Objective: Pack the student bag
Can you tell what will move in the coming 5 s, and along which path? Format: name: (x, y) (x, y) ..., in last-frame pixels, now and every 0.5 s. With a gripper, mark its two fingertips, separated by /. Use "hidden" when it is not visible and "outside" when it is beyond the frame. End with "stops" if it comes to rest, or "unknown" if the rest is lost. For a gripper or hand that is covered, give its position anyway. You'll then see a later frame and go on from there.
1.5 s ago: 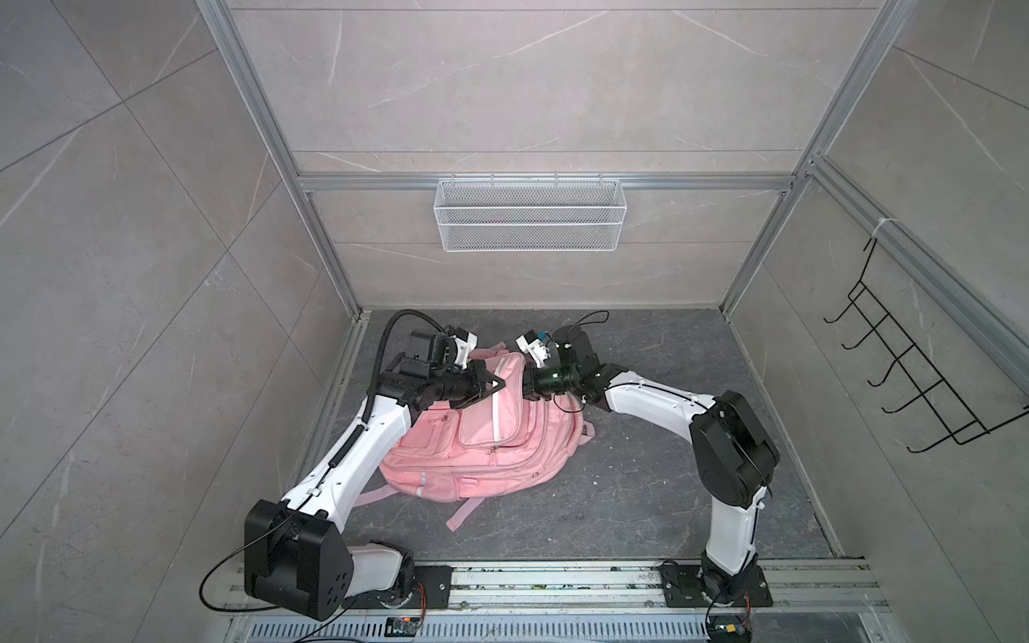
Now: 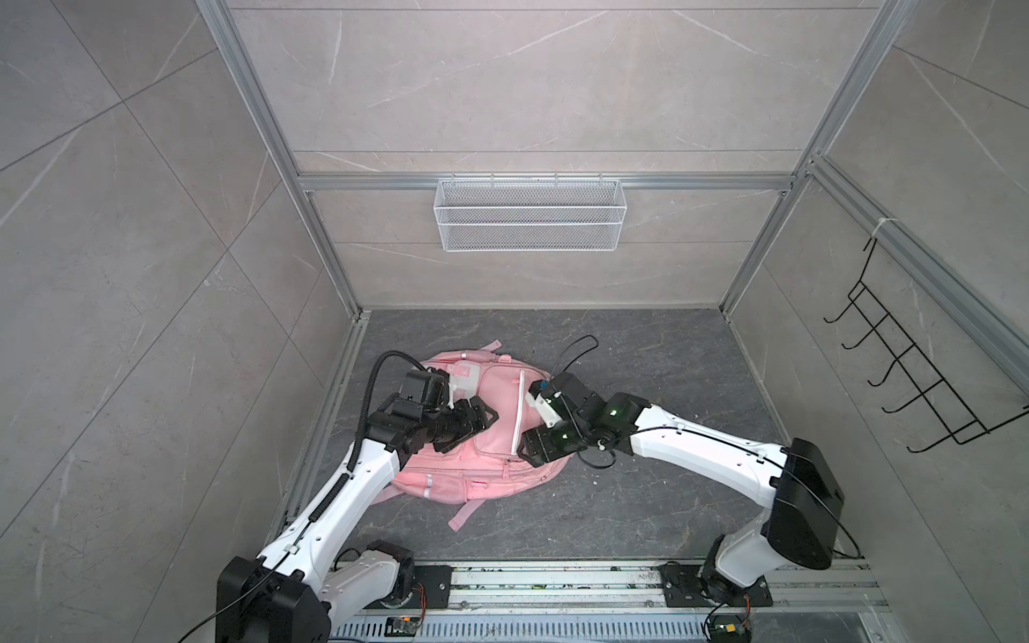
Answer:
pink backpack: (481, 426) (486, 426) (490, 426) (489, 426) (487, 426) (487, 424) (492, 427) (505, 428) (530, 420) (539, 428) (558, 422)
left gripper: (495, 421)/(497, 413) (495, 431)/(496, 425) (498, 431)/(498, 426) (500, 430)/(500, 425) (502, 429)/(502, 424) (495, 428)/(495, 421) (502, 431)/(503, 425) (514, 433)/(514, 425) (518, 434)/(512, 418) (513, 467)/(509, 455) (516, 450)/(514, 440)
right gripper: (523, 460)/(518, 452) (516, 477)/(512, 470) (522, 470)/(519, 464) (541, 462)/(538, 456) (561, 455)/(559, 448) (558, 423)/(553, 416) (555, 401)/(550, 394) (564, 394)/(559, 388) (592, 426)/(588, 418) (584, 465)/(581, 459) (576, 469)/(573, 463)

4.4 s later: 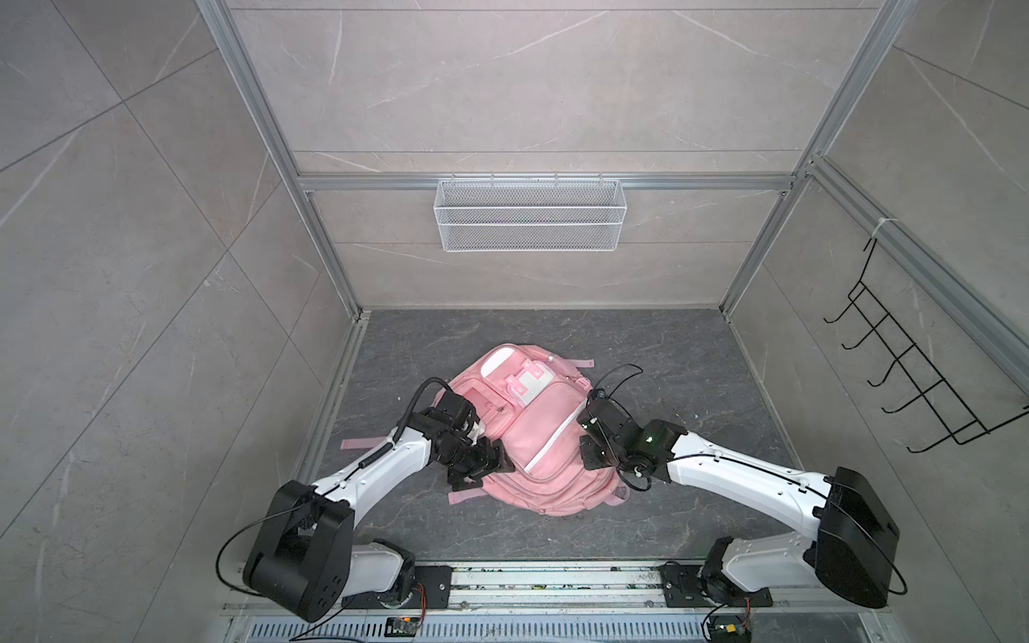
pink backpack: (535, 429) (554, 423) (573, 418) (587, 413) (577, 412) (564, 410) (545, 397) stops
left gripper: (513, 471)/(508, 458) (516, 453)/(513, 443) (519, 435)/(518, 428) (519, 421)/(520, 416) (508, 418)/(510, 413) (497, 416)/(498, 412) (484, 415)/(486, 408) (461, 429)/(455, 400) (441, 437)/(435, 410) (432, 439)/(430, 414) (428, 429)/(424, 407)
right gripper: (585, 465)/(582, 458) (578, 469)/(575, 462) (570, 473)/(567, 466) (567, 475)/(564, 468) (579, 469)/(576, 463) (587, 458)/(584, 452) (585, 432)/(582, 426) (624, 426)/(625, 395) (669, 419)/(674, 397) (656, 414)/(661, 392) (648, 421)/(651, 399)

